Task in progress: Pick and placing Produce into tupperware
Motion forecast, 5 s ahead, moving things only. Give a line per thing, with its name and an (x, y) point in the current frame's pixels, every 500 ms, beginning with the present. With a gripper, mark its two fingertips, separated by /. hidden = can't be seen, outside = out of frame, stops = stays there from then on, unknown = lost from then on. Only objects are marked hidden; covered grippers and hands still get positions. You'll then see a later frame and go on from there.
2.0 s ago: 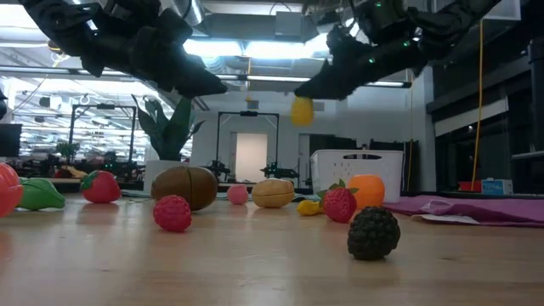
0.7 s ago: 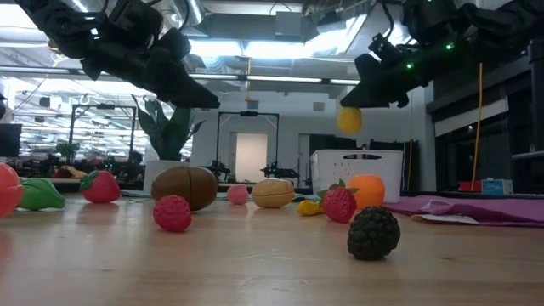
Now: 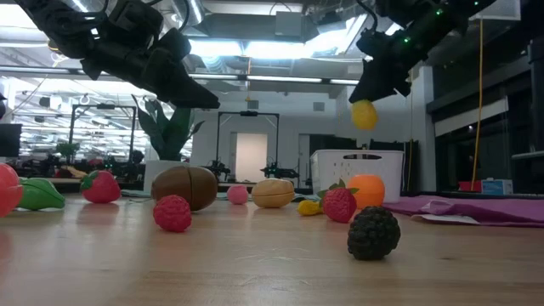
yellow toy lemon: (364, 115) (360, 143) (360, 161) (360, 167) hidden hidden hidden hidden hidden hidden hidden
robot's left gripper: (219, 107)/(217, 102) (217, 112)/(214, 107) (216, 114)/(213, 109) (216, 114)/(213, 109) (216, 114)/(213, 109) (216, 114)/(213, 108) (217, 110)/(212, 103) (201, 123)/(191, 115) (189, 113)/(179, 108) (183, 111)/(172, 104) (182, 112)/(172, 105)
robot's right gripper: (352, 102)/(355, 105) (345, 130)/(349, 131) (346, 159)/(351, 159) (348, 161)/(354, 161) (347, 160)/(355, 160) (365, 128)/(370, 131) (364, 123)/(368, 126) (357, 126)/(355, 128) (362, 122)/(356, 125) (374, 144)/(367, 144) (374, 158)/(368, 158)

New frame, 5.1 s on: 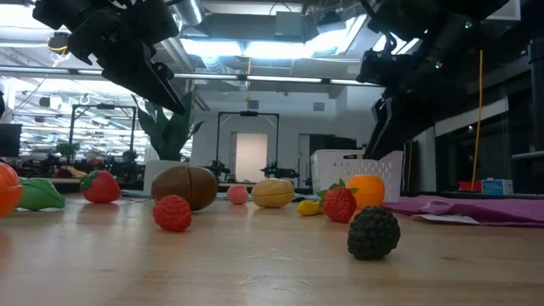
toy orange: (366, 192) (366, 192) (351, 188) (325, 187) (311, 188) (303, 188) (303, 188) (303, 188) (303, 188) (306, 188) (308, 188)
robot's right gripper: (373, 158)/(367, 158) (372, 173)/(362, 169) (365, 201)/(357, 190) (346, 191)/(341, 183) (319, 189)/(320, 181) (311, 177)/(307, 170) (296, 136)/(293, 133) (298, 146)/(291, 145) (300, 170)/(291, 168) (301, 181)/(292, 176) (304, 181)/(296, 177)

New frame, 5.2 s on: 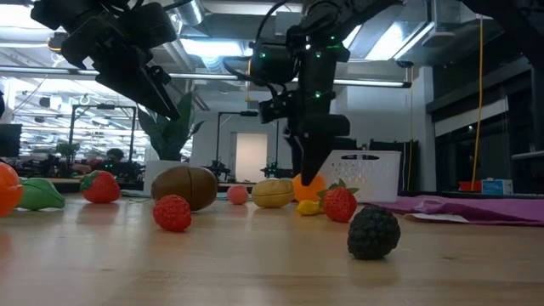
toy orange: (309, 188) (310, 188) (311, 188) (317, 188) (314, 187) (314, 187) (309, 178) (291, 146) (295, 114) (317, 108) (343, 85)
robot's left gripper: (177, 117)/(165, 111) (177, 117)/(165, 112) (177, 117)/(165, 112) (177, 117)/(165, 112) (177, 116)/(165, 111) (177, 117)/(165, 111) (177, 116)/(165, 111) (177, 116)/(165, 111) (178, 116)/(166, 111) (203, 95)/(192, 92) (212, 79)/(203, 71)
robot's right gripper: (306, 184)/(298, 179) (311, 185)/(301, 181) (319, 186)/(301, 181) (329, 202)/(307, 197) (321, 203)/(301, 194) (323, 202)/(307, 195) (319, 199)/(307, 193) (296, 162)/(287, 160) (294, 129)/(290, 129) (310, 115)/(310, 115) (334, 81)/(330, 89)

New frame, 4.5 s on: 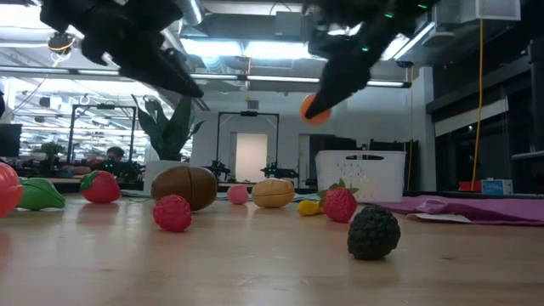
toy orange: (315, 110) (343, 84) (349, 99) (353, 109) (355, 115) (348, 125) (349, 135) (351, 148) (354, 162) hidden hidden
robot's left gripper: (201, 95)/(190, 92) (213, 81)/(204, 73) (208, 95)/(206, 88) (206, 106)/(206, 101) (205, 109)/(205, 104) (203, 116)/(203, 112) stops
robot's right gripper: (308, 116)/(308, 116) (332, 82)/(329, 89) (333, 94)/(335, 100) (338, 108)/(346, 113) (342, 116)/(351, 121) (336, 129)/(345, 132) (341, 132)/(349, 134) (342, 156)/(346, 157) (334, 173)/(337, 173) (332, 173)/(336, 172) (328, 150)/(333, 151)

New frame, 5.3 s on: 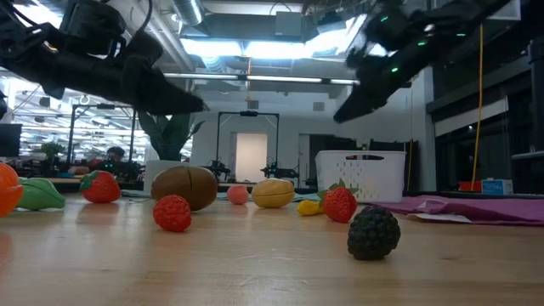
robot's left gripper: (203, 109)/(202, 104) (193, 78)/(180, 67) (158, 106)/(151, 99) (110, 135)/(102, 130) (105, 137)/(100, 131) (106, 137)/(101, 130) (100, 148)/(97, 143) (91, 174)/(86, 174) (102, 180)/(97, 183) (108, 179)/(100, 182) (115, 186)/(107, 190)
robot's right gripper: (335, 118)/(337, 121) (349, 99)/(345, 103) (348, 93)/(345, 99) (347, 91)/(344, 97) (347, 90)/(344, 95) (347, 90)/(344, 95) (346, 86)/(343, 91) stops

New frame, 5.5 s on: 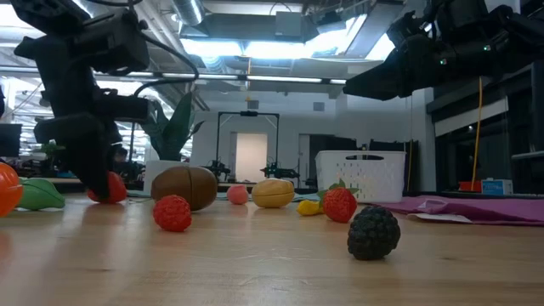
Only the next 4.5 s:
smooth red toy strawberry: (106, 188) (117, 163) (128, 138) (139, 113) (149, 88) (155, 70) (155, 64) (168, 67) (220, 84) (274, 98)
robot's left gripper: (111, 194)/(104, 197) (111, 194)/(105, 197) (124, 173)/(119, 173) (151, 107)/(146, 100) (165, 89)/(159, 80) (167, 76)/(159, 67) (167, 71)/(159, 60) (182, 72)/(175, 62) (231, 90)/(229, 83) (283, 103)/(284, 96)
robot's right gripper: (346, 84)/(342, 90) (346, 84)/(343, 90) (346, 85)/(343, 90) (346, 85)/(343, 92) (347, 90)/(344, 97) (347, 90)/(344, 97) (347, 89)/(344, 96) (346, 87)/(343, 94) (346, 86)/(343, 93) (361, 93)/(362, 98)

